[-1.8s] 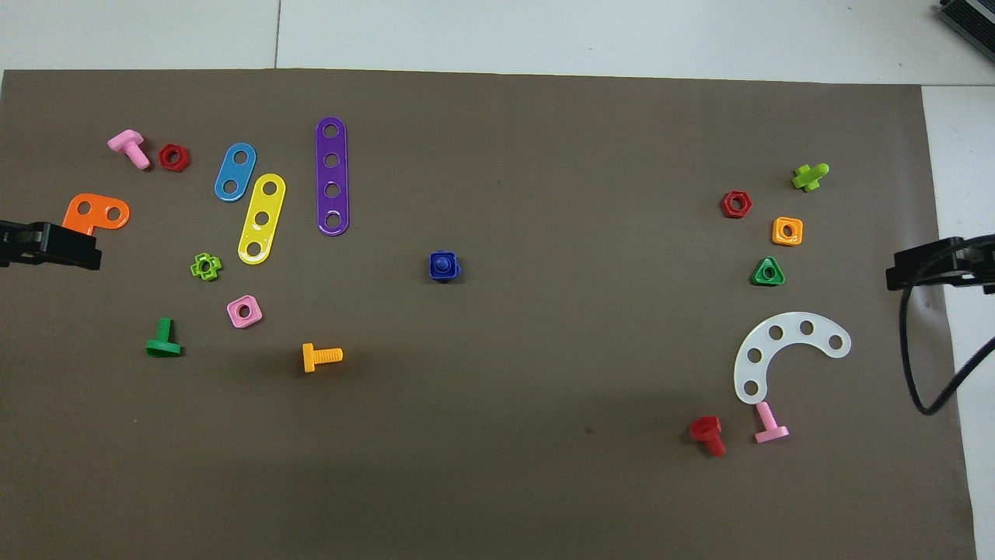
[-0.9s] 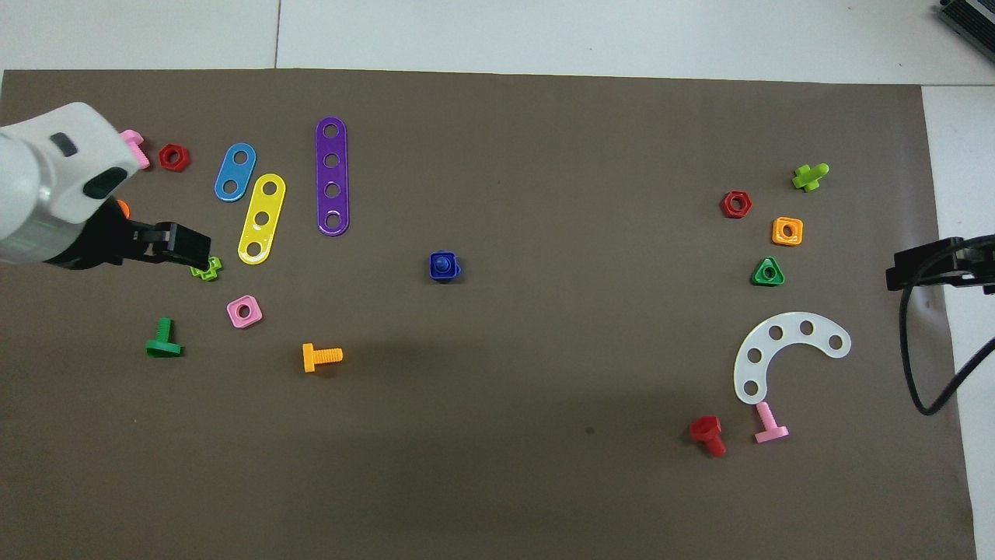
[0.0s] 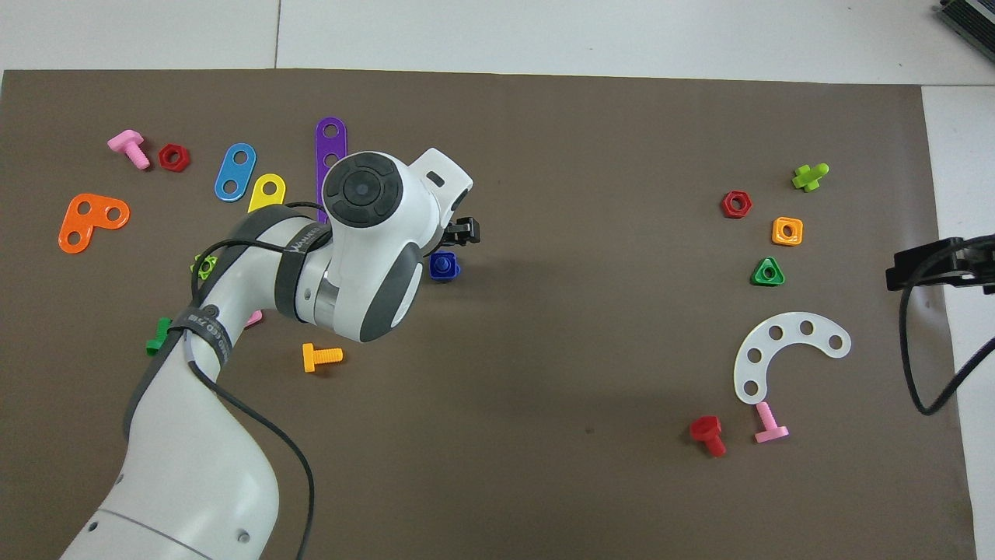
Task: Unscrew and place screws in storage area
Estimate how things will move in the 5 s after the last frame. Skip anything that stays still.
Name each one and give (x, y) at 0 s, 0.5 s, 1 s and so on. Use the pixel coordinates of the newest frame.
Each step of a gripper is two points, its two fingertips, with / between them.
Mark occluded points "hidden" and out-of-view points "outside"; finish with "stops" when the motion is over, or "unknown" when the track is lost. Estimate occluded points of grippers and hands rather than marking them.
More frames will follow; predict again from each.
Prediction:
blue square nut: (443, 266) (443, 266) (445, 267) (448, 267) (439, 255) (383, 243) (338, 266) (328, 275) (322, 283) stops
robot's left gripper: (459, 235)/(405, 240) (468, 255)/(419, 252) (463, 263)/(424, 257) (458, 264)/(433, 261) (446, 255)/(419, 251) (391, 234)/(363, 233) (351, 261)/(325, 258) (335, 281)/(304, 276) (314, 261)/(260, 256) (155, 245)/(95, 241) (83, 253)/(12, 244)
robot's right gripper: (987, 282)/(895, 279) (989, 282)/(897, 279) (990, 283)/(898, 279) (990, 283)/(898, 279) (990, 283)/(899, 280) (990, 284)/(899, 280) (935, 280)/(844, 278) (669, 251)/(596, 246) (514, 244)/(452, 236) (469, 232)/(413, 228) (454, 253)/(417, 252)

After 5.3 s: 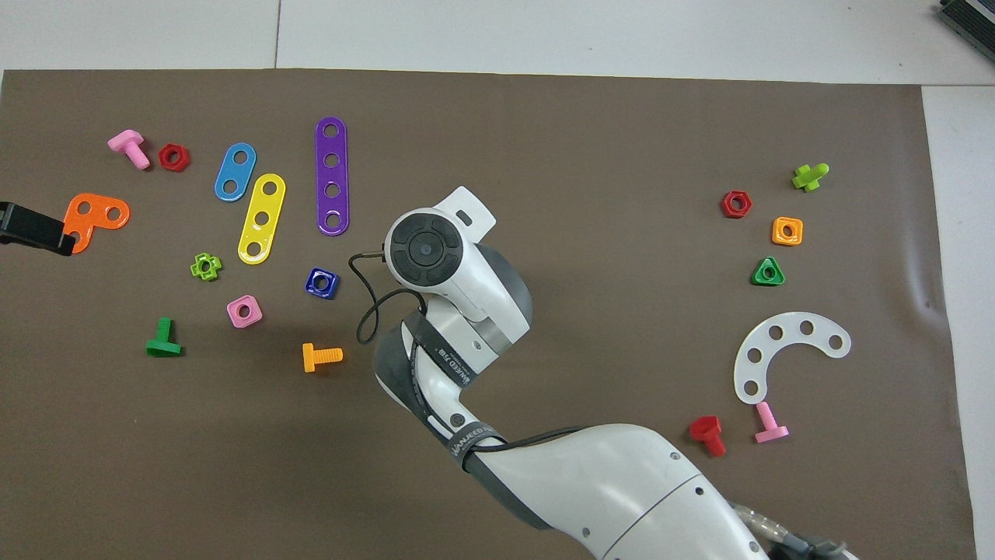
blue triangular-head screw: hidden hidden hidden hidden (708, 241) (725, 258) (729, 268) (717, 268) stops
robot's left gripper: (59, 245)/outside (75, 230)/outside (83, 221)/outside (89, 218)/(3, 217) (110, 238)/(28, 237) (98, 251)/(12, 254) (101, 254)/(16, 260) (90, 253)/(4, 261) (99, 249)/(16, 257) (85, 235)/outside (65, 234)/outside
robot's right gripper: (449, 253)/(424, 253) (452, 257)/(428, 257) (447, 260)/(436, 260) (542, 204)/(530, 203) (721, 234)/(708, 234) (744, 265)/(733, 265) (738, 264)/(727, 263) (749, 257)/(710, 257) (880, 257)/(804, 251) outside/(936, 296) outside/(962, 297)

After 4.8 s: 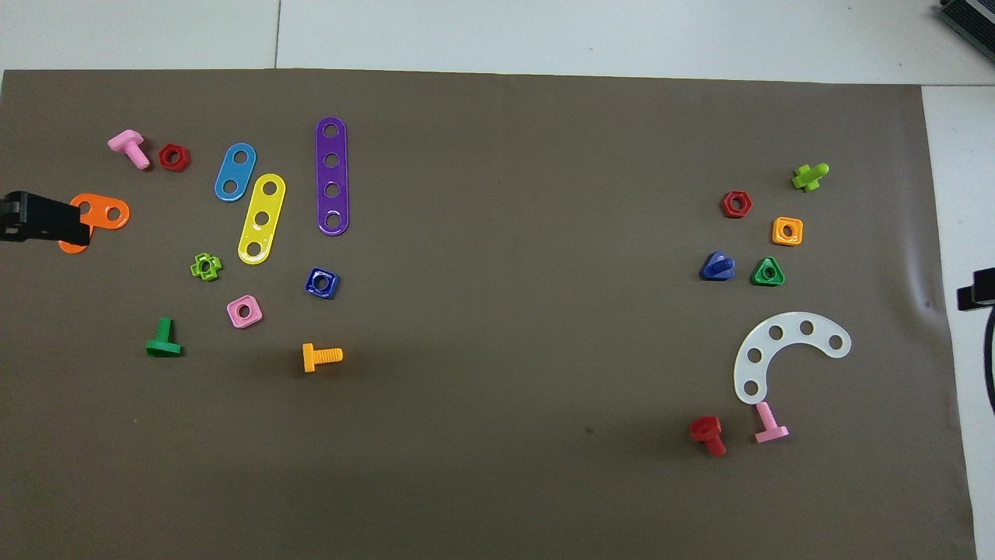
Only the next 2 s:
robot's left gripper: (75, 233)/outside (50, 235)/outside (59, 240)/outside (75, 260)/outside (87, 267)/outside
robot's right gripper: outside/(969, 299) outside/(941, 296) outside/(917, 291) outside/(902, 291) outside/(903, 290)

